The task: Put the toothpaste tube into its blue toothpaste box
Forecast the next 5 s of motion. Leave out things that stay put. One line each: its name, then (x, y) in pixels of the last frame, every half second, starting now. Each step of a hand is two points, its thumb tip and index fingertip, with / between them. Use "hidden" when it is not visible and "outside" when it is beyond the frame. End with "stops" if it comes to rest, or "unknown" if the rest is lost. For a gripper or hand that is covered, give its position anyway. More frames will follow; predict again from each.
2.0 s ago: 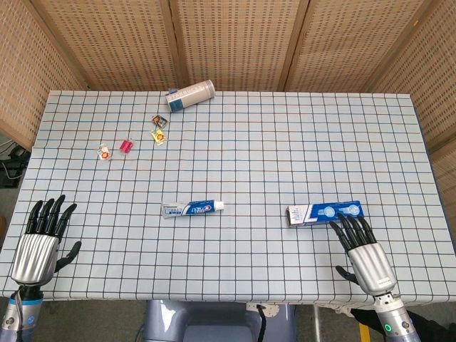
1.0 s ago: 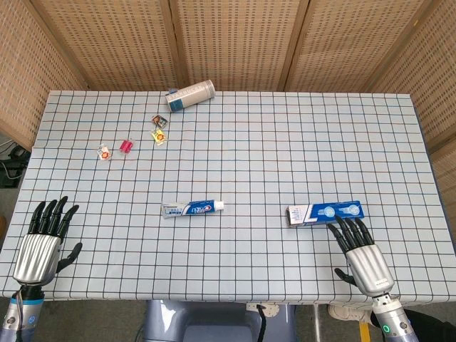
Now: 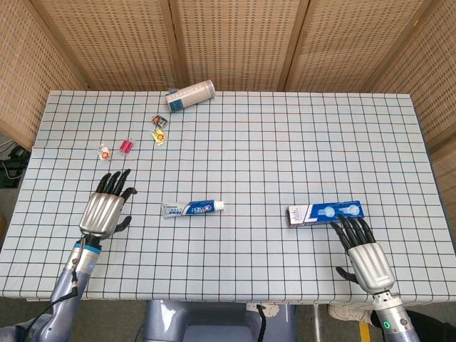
blue and white toothpaste tube: (192, 209) (192, 209) (192, 209) (192, 209) (191, 204) (176, 187) (146, 174) (131, 170) (134, 172) (131, 170) (133, 164)
blue toothpaste box: (325, 213) (325, 213) (325, 213) (325, 213) (325, 213) (325, 213) (325, 213) (325, 213) (325, 213) (316, 217) (287, 207)
left robot hand: (130, 217)/(135, 192) (167, 218)/(173, 194) (180, 215)/(187, 192) (187, 216)/(194, 195) (189, 212)/(196, 193) (176, 197)/(182, 180) (147, 183)/(153, 166) (133, 179)/(138, 162) (136, 180)/(141, 163) (134, 179)/(138, 162) (136, 172)/(142, 155)
right robot hand: (337, 268)/(331, 222) (340, 266)/(335, 221) (342, 265)/(339, 219) (343, 264)/(341, 218) (343, 264)/(343, 218) (337, 258)/(335, 214) (331, 243)/(327, 203) (338, 225)/(334, 192) (341, 228)/(338, 197) (328, 229)/(329, 205) (299, 221)/(302, 196)

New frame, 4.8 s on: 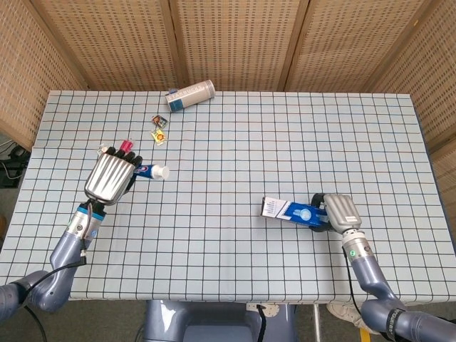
blue and white toothpaste tube: (132, 169) (135, 156) (142, 133) (161, 137) (173, 136) (182, 141) (187, 142) (200, 141) (215, 139) (229, 141) (251, 147)
blue toothpaste box: (299, 214) (269, 196) (264, 183) (267, 182) (261, 180) (260, 180) (260, 181) (258, 181) (256, 179) (257, 172) (264, 166)
left robot hand: (135, 177)/(140, 160) (138, 164)/(145, 148) (148, 145)/(157, 129) (165, 152)/(180, 139) (178, 151)/(193, 139) (188, 156)/(203, 145) (194, 155)/(209, 146) (203, 151)/(219, 146) (212, 147)/(236, 143) (216, 144)/(263, 129) (204, 139)/(253, 123)
right robot hand: (311, 227)/(313, 203) (281, 212)/(286, 186) (274, 198)/(279, 174) (276, 197)/(282, 172) (271, 195)/(277, 171) (270, 194)/(276, 170) (270, 196)/(276, 171) (265, 197)/(272, 171) (260, 196)/(268, 170) (259, 190)/(271, 165) (266, 182)/(278, 159)

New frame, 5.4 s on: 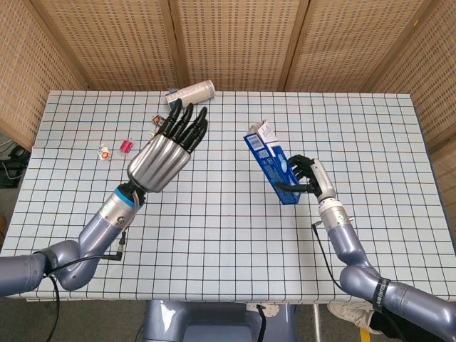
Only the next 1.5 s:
blue toothpaste box: (273, 164) (305, 185) (323, 204) (328, 212)
left robot hand: (173, 135)/(207, 120) (139, 168)/(160, 147) (120, 190)/(138, 163) (110, 199)/(130, 168)
right robot hand: (276, 185)/(289, 161) (311, 201)/(321, 178) (334, 217)/(337, 188) (342, 225)/(341, 186)

